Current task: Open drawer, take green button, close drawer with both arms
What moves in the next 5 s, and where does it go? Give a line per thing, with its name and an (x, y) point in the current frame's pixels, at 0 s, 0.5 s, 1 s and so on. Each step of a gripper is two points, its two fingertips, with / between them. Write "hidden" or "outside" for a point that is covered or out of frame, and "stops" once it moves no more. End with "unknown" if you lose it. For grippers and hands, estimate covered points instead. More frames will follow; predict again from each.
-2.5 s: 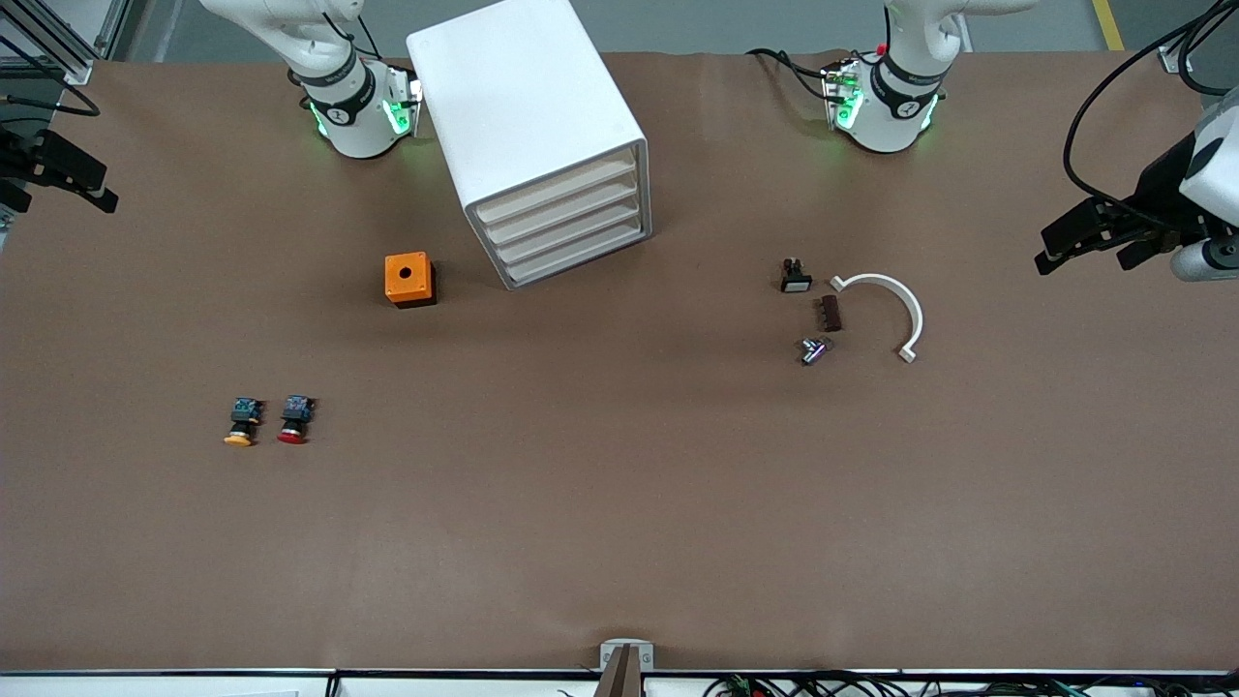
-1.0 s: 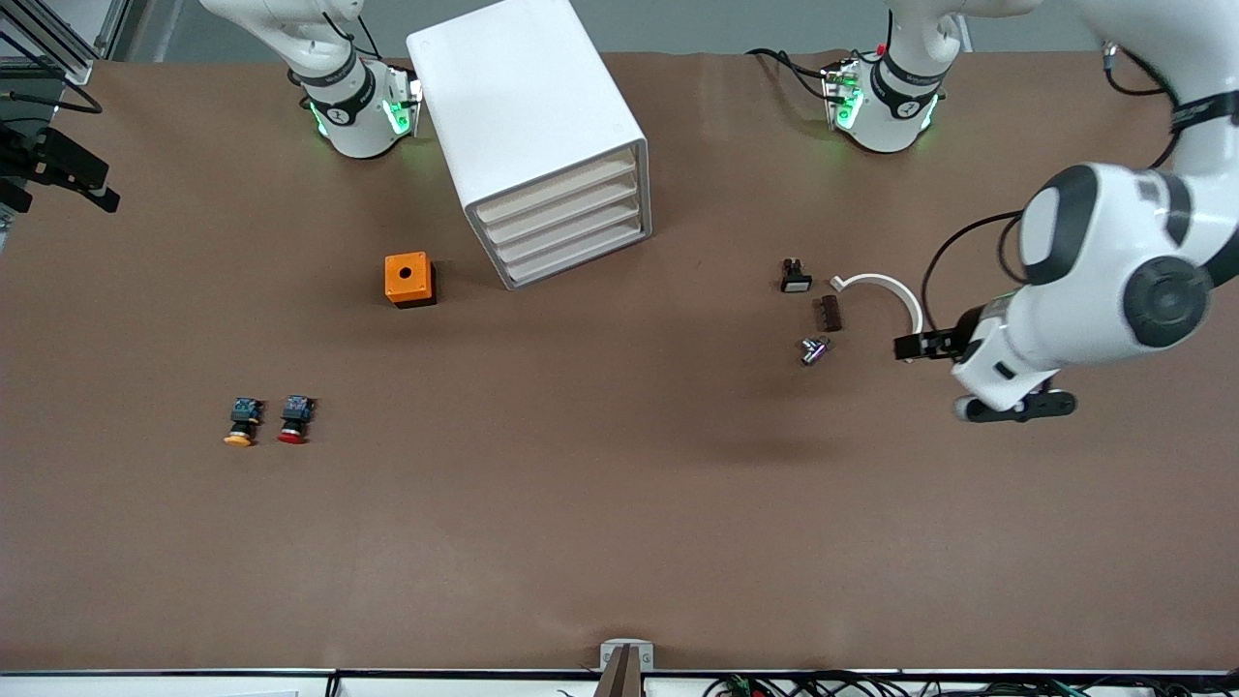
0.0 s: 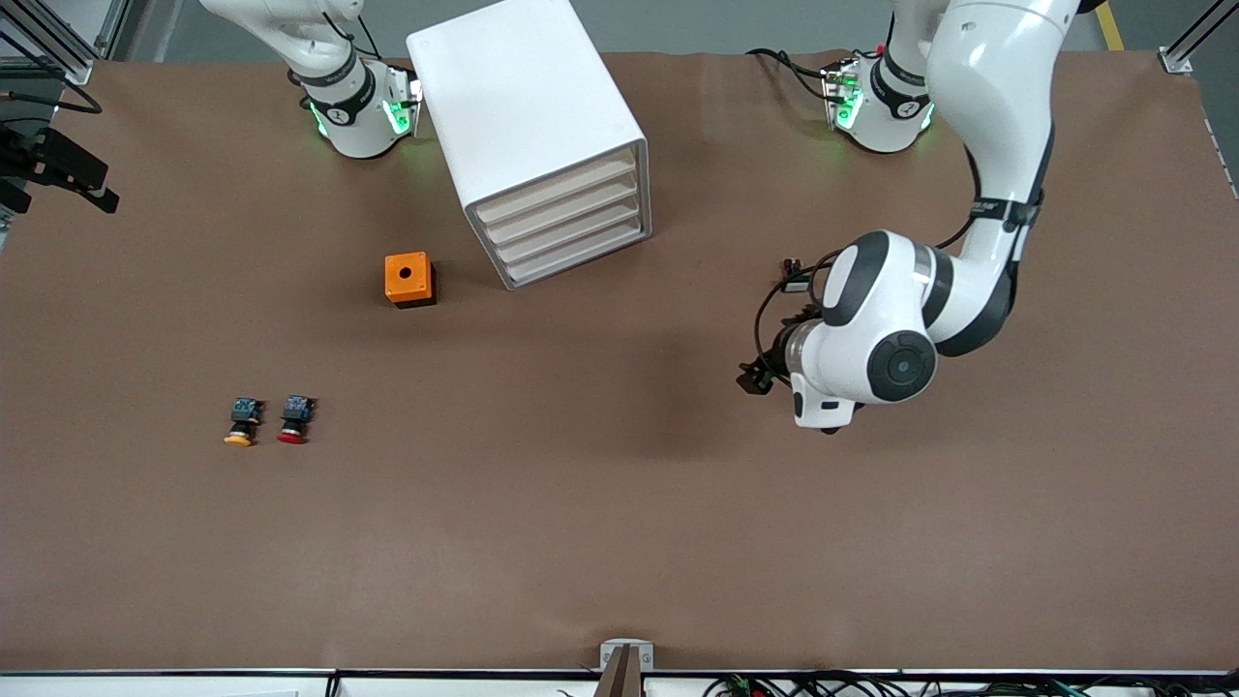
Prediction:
white drawer: (550, 203) (550, 203) (550, 203) (550, 203) (550, 203) (550, 204) (551, 204) (553, 209) (562, 227) (571, 245) (576, 255)
robot's left gripper: (745, 367)/(783, 326) (698, 349)/(717, 299) (662, 319)/(670, 271) (641, 287)/(643, 245) (617, 250)/(618, 216) (614, 221)/(615, 196) (617, 202)/(617, 194) (619, 216)/(620, 208) (625, 245)/(625, 237) (634, 271)/(634, 263) (639, 283)/(639, 274)
robot's right gripper: (32, 207)/(114, 207) (33, 207)/(115, 207) (33, 207)/(116, 206) (33, 207)/(116, 206) (33, 207)/(116, 206) (34, 207)/(116, 206) (30, 207)/(113, 206) (30, 209)/(113, 208) (73, 259)/(148, 258) (83, 285)/(155, 282) (133, 277)/(198, 287)

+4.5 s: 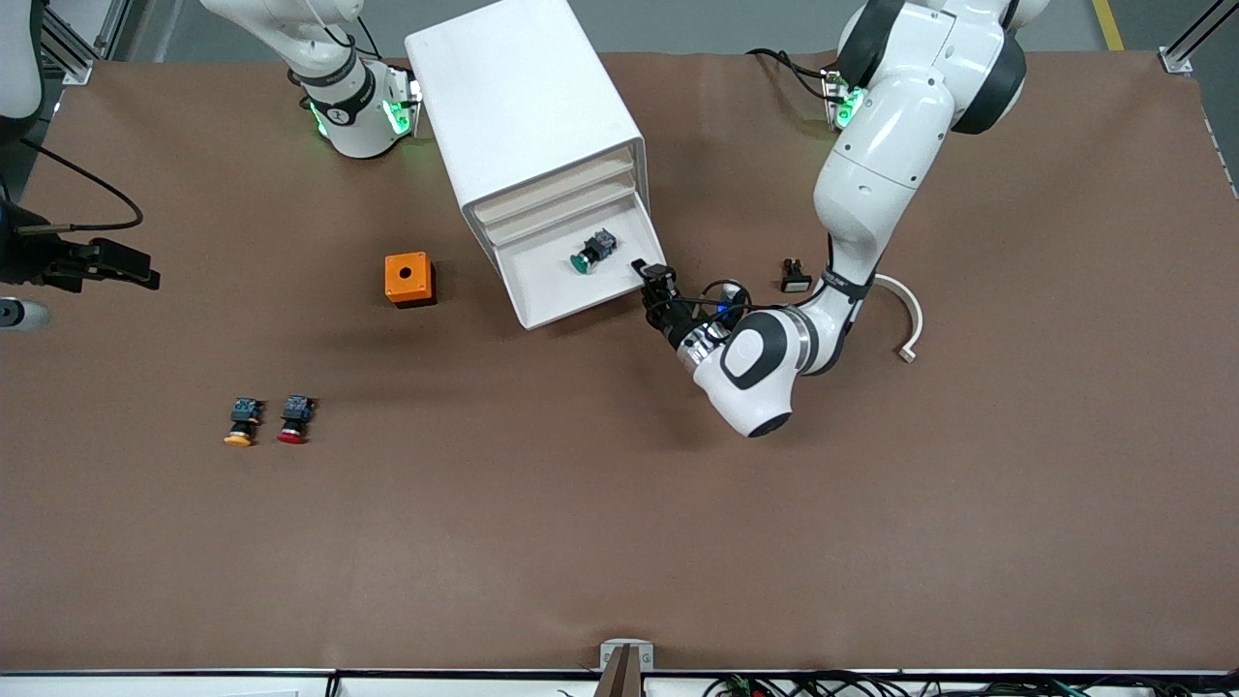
white drawer: (571, 244) (576, 255) (584, 272) stops
green push button: (594, 252) (599, 262) (607, 279) stops
robot's left gripper: (634, 270)/(634, 262) (639, 283)/(639, 274) (644, 294)/(645, 279) (664, 327)/(663, 291) (672, 343)/(681, 298) (686, 346)/(718, 299) (726, 386)/(766, 349) (738, 431)/(782, 400) (735, 453)/(782, 425) (731, 452)/(778, 422) (720, 445)/(768, 414)
robot's right gripper: (83, 285)/(155, 282) (131, 277)/(195, 287) (186, 270)/(249, 288) (296, 256)/(355, 284) (433, 247)/(488, 279) (506, 246)/(556, 278) (551, 236)/(598, 264) (574, 247)/(618, 275) (580, 259)/(621, 289) (583, 264)/(622, 295) (588, 266)/(625, 299)

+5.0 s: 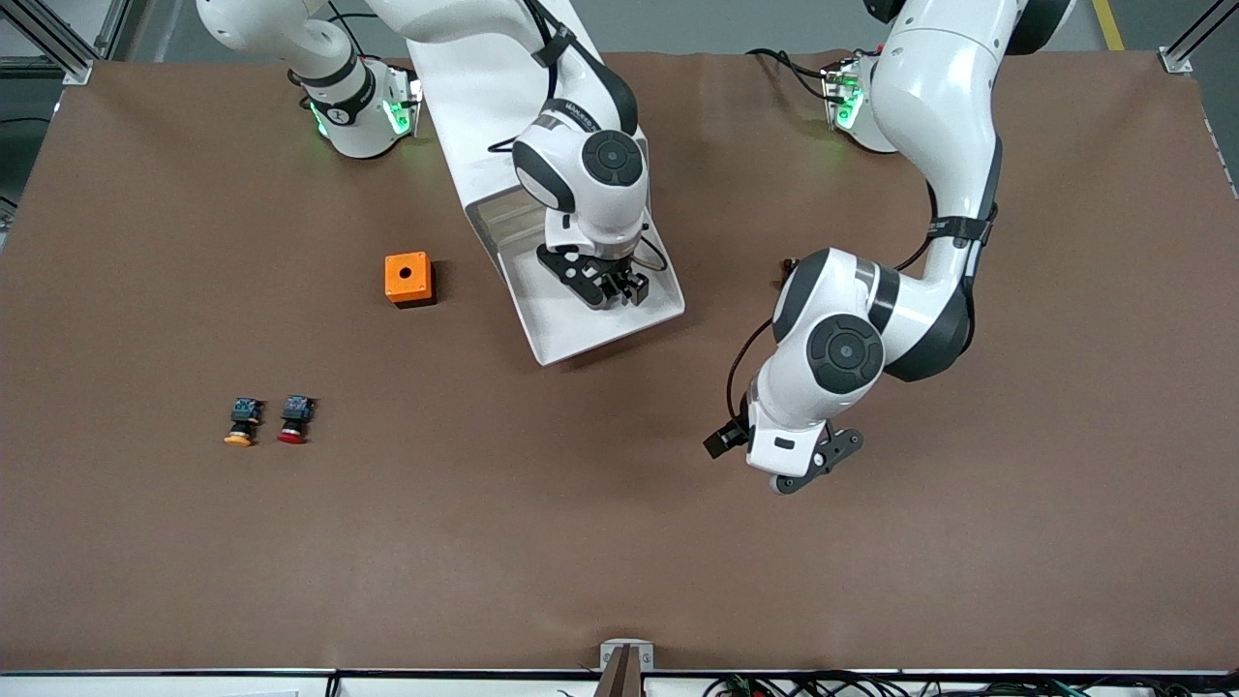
white drawer: (587, 277) (587, 277) (587, 277) (587, 277) (587, 277) (587, 277) (587, 277) (587, 277) (580, 263) (566, 237) (556, 216)
green push button: (610, 285) (610, 286) (608, 290) (585, 309) (512, 349) (439, 396) (376, 424) (356, 424) (353, 421) (333, 424) (335, 417)
robot's left gripper: (720, 445)/(768, 414) (713, 440)/(762, 410) (697, 430)/(747, 403) (695, 428)/(745, 401) (690, 424)/(740, 398) (651, 398)/(700, 373) (627, 377)/(676, 355) (607, 356)/(656, 338) (591, 336)/(639, 320) (578, 313)/(626, 300) (560, 293)/(607, 279)
robot's right gripper: (588, 267)/(625, 299) (603, 268)/(629, 290) (610, 276)/(626, 290) (588, 291)/(606, 306) (506, 335)/(528, 347) (439, 379)/(462, 387) (372, 403)/(395, 409) (353, 407)/(376, 411) (350, 406)/(372, 410) (327, 409)/(349, 412) (330, 402)/(351, 404)

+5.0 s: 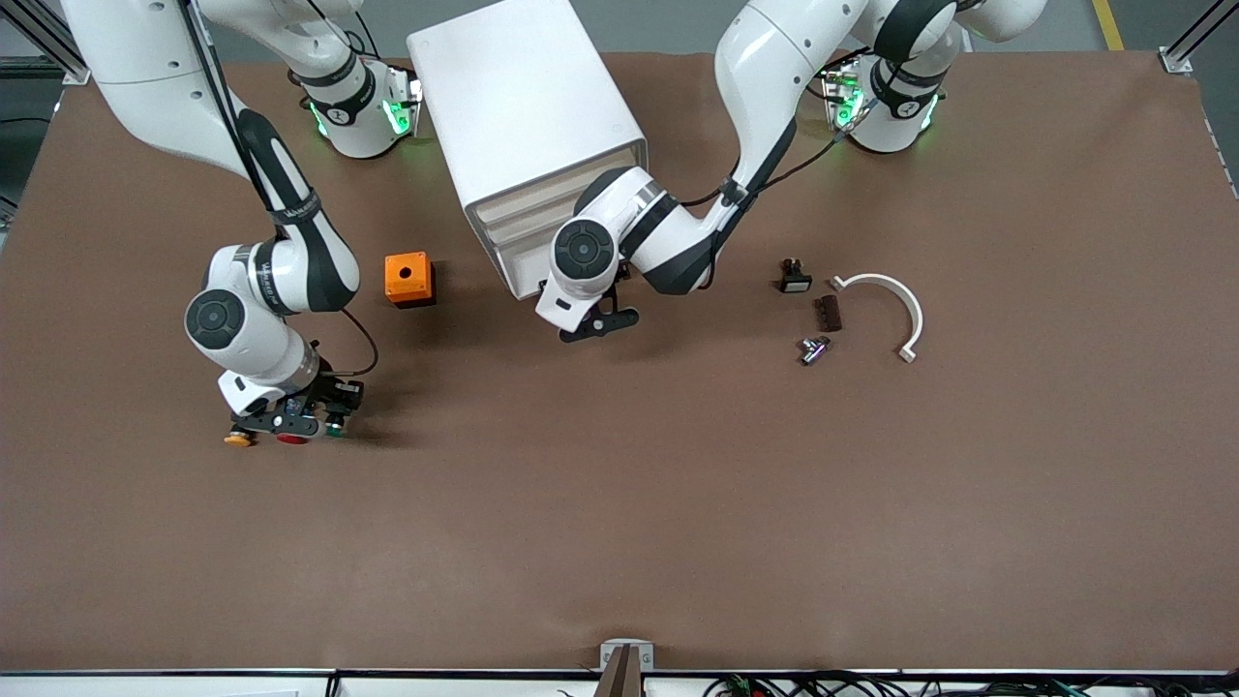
green push button: (335, 416) (345, 412) (352, 410) stops
robot's left gripper: (559, 292)/(607, 279) (543, 271)/(591, 258) (529, 256)/(577, 242) (525, 250)/(573, 236) (522, 252)/(569, 238) (545, 305)/(593, 284) (640, 366)/(689, 338) (707, 373)/(762, 353) (827, 344)/(887, 339) (973, 295)/(1034, 292) (1036, 296)/(1101, 289)
robot's right gripper: (331, 401)/(352, 404) (339, 399)/(360, 401) (347, 398)/(368, 400) (350, 401)/(371, 403) (342, 402)/(379, 404) (313, 396)/(365, 400) (244, 366)/(305, 368) (148, 313)/(216, 313) (120, 289)/(191, 289) (107, 290)/(180, 290) (64, 279)/(142, 281)

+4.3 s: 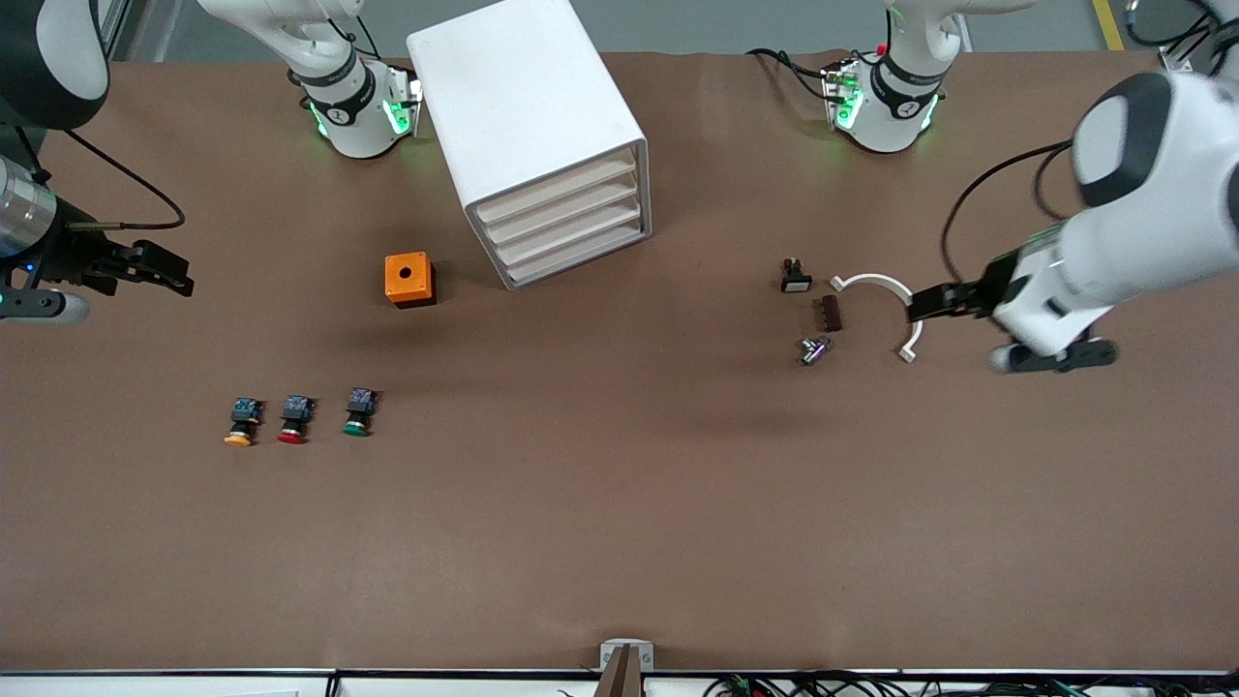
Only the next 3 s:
robot's left gripper: (909, 316)/(970, 312) (1018, 290)/(1080, 284) (1053, 302)/(1122, 296) (1049, 302)/(1121, 297) (1059, 276)/(1133, 271) (1067, 255)/(1144, 250) (1069, 255)/(1146, 250)
robot's right gripper: (117, 289)/(188, 289) (82, 284)/(158, 285) (56, 263)/(134, 266) (57, 253)/(136, 255) (42, 228)/(121, 231) (52, 208)/(133, 207) (44, 201)/(126, 200)

